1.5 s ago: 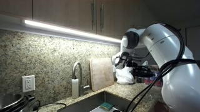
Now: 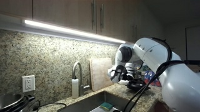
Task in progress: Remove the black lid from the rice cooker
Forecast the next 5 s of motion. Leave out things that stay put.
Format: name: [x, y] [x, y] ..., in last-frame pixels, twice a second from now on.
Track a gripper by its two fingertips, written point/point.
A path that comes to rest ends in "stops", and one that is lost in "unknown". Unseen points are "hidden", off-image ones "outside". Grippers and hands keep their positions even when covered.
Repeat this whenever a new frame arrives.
gripper: [137, 80]/[137, 80] [136, 82]/[137, 83] [136, 80]/[138, 82] [134, 78]/[137, 82] [132, 77]/[136, 80] [133, 77]/[138, 79] [131, 75]/[138, 76] [131, 73]/[139, 72] [127, 76]/[135, 75] [118, 82]/[125, 80] [101, 82]/[109, 80]

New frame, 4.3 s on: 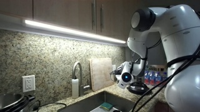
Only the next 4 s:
gripper: [120, 81]/[128, 79] [106, 82]/[114, 80] [101, 83]/[109, 81] [93, 92]/[102, 89] [91, 108]/[99, 101] [97, 106]/[105, 100] [95, 103]/[103, 98] [103, 101]/[107, 95] outside/[108, 104]

